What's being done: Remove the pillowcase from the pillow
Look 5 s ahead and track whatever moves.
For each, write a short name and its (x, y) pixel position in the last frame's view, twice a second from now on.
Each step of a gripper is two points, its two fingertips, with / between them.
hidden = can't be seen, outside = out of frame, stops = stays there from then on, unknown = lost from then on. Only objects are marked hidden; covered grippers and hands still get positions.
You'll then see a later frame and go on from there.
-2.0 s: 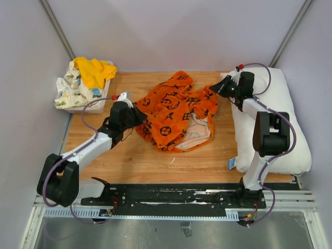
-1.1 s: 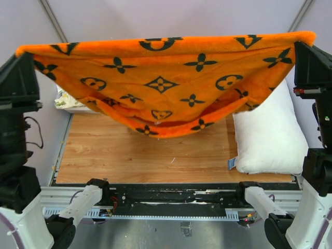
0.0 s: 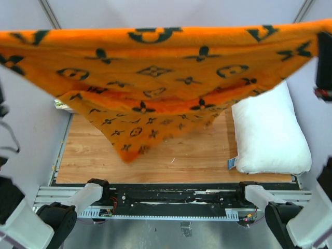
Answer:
orange patterned pillowcase: (158, 75) (163, 99) (165, 111) (165, 109) (163, 88) (165, 72) (166, 55) (168, 99) (168, 117) (170, 124) (170, 109)
robot's left gripper: outside outside outside (111, 23)/(111, 23) (118, 28)/(118, 28) (109, 25)/(109, 25) outside outside (95, 17)/(95, 17) (119, 51)/(119, 51) (116, 28)/(116, 28)
robot's right gripper: (321, 24)/(323, 24) outside (288, 10)/(289, 10) (227, 38)/(228, 38) (224, 33)/(225, 33) (230, 33)/(230, 33) outside (319, 4)/(320, 4) (240, 27)/(241, 27) (223, 53)/(223, 53) (225, 36)/(225, 36)

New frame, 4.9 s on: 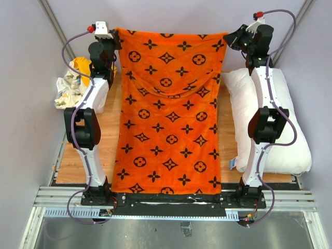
orange patterned pillowcase: (170, 113) (171, 95) (170, 106) (170, 118) (169, 127) (169, 131) (169, 132) (169, 134) stops
robot's left gripper: (116, 30)/(116, 30) (116, 16)/(116, 16) (124, 53)/(124, 53) (116, 72)/(116, 72) (109, 101)/(109, 101) (111, 120)/(111, 120) (109, 126)/(109, 126) (108, 123)/(108, 123) (109, 133)/(109, 133) (101, 153)/(108, 139) (112, 126)/(127, 118)
robot's right gripper: (225, 37)/(226, 37) (230, 22)/(231, 22) (220, 57)/(221, 57) (225, 68)/(225, 68) (226, 106)/(227, 106) (227, 126)/(228, 126) (228, 128)/(228, 128) (228, 128)/(228, 128) (227, 143)/(227, 143) (222, 147)/(235, 154) (210, 137)/(227, 138)

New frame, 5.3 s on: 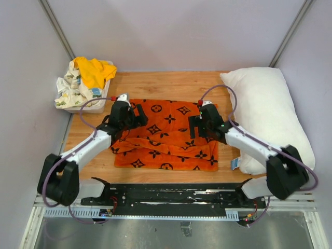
orange patterned pillowcase: (168, 136) (167, 124) (166, 118) stops
robot's left gripper: (132, 122)/(147, 119) (140, 116)/(154, 112) (136, 105)/(151, 102) (138, 110)/(155, 109) (138, 111)/(154, 111) (137, 109)/(153, 108) (137, 110)/(153, 110) (137, 110)/(153, 110) (137, 110)/(153, 110) (132, 115)/(149, 113) (127, 124)/(144, 122)
robot's right gripper: (191, 133)/(208, 131) (187, 120)/(202, 120) (182, 107)/(196, 106) (171, 128)/(176, 123) (172, 132)/(178, 125) (188, 125)/(196, 121) (198, 124)/(205, 123) (202, 126)/(203, 126) (214, 119)/(214, 119) (211, 131)/(227, 132) (189, 128)/(204, 125)

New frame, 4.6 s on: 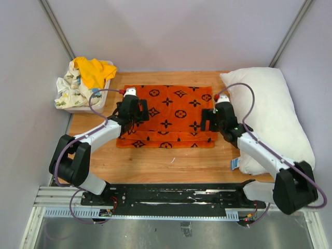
robot's left gripper: (130, 116)/(146, 114) (126, 127)/(143, 125) (125, 134)/(142, 132) (126, 136)/(143, 133) (126, 143)/(143, 138) (122, 138)/(139, 133) (125, 127)/(143, 124) (128, 137)/(144, 133) (126, 127)/(142, 123) (124, 85)/(134, 84) (123, 85)/(129, 84)
robot's right gripper: (202, 124)/(219, 123) (189, 131)/(205, 128) (189, 140)/(204, 137) (191, 148)/(206, 144) (192, 147)/(208, 144) (170, 132)/(183, 129) (162, 152)/(172, 147) (174, 128)/(188, 125) (199, 87)/(212, 90) (200, 85)/(210, 86) (208, 90)/(214, 90)

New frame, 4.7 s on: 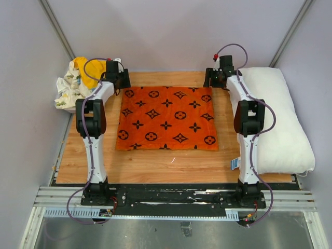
orange patterned pillowcase: (168, 119) (167, 119) (167, 118) (167, 117) (169, 112) (171, 110) (171, 115) (171, 122) (172, 126) (173, 129) (173, 130)
robot's left gripper: (121, 86)/(130, 85) (120, 88)/(128, 87) (121, 90)/(127, 90) (129, 87)/(129, 87) (127, 79)/(128, 79) (123, 79)/(123, 79) (120, 91)/(120, 91) (117, 105)/(117, 105) (120, 118)/(120, 118) (120, 125)/(120, 125) (116, 117)/(116, 117)
robot's right gripper: (204, 87)/(213, 87) (208, 92)/(213, 92) (208, 92)/(209, 92) (210, 91)/(210, 91) (213, 80)/(214, 80) (217, 83)/(217, 83) (218, 97)/(218, 97) (224, 111)/(224, 111) (225, 119)/(225, 119) (227, 132)/(228, 132) (229, 129)/(229, 129)

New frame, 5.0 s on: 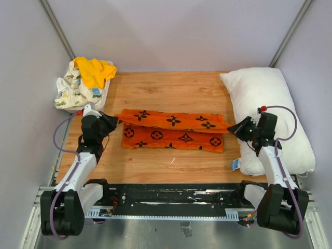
orange patterned pillowcase: (173, 130) (173, 131) (174, 132) (174, 133) (173, 133) (174, 133) (174, 132) (164, 129) (148, 123) (148, 122) (158, 121)
robot's left gripper: (116, 117)/(116, 117) (120, 138)/(120, 137) (110, 115)/(121, 111) (145, 136)/(146, 135) (126, 129)/(131, 126) (116, 132)/(130, 125) (128, 132)/(136, 127) (133, 132)/(133, 132) (108, 111)/(108, 110) (124, 101)/(125, 101) (149, 96)/(149, 96)
robot's right gripper: (229, 129)/(229, 129) (227, 137)/(229, 139) (217, 119)/(231, 125) (198, 137)/(199, 138) (207, 136)/(208, 136) (209, 128)/(213, 130) (206, 121)/(212, 125) (205, 117)/(212, 120) stops

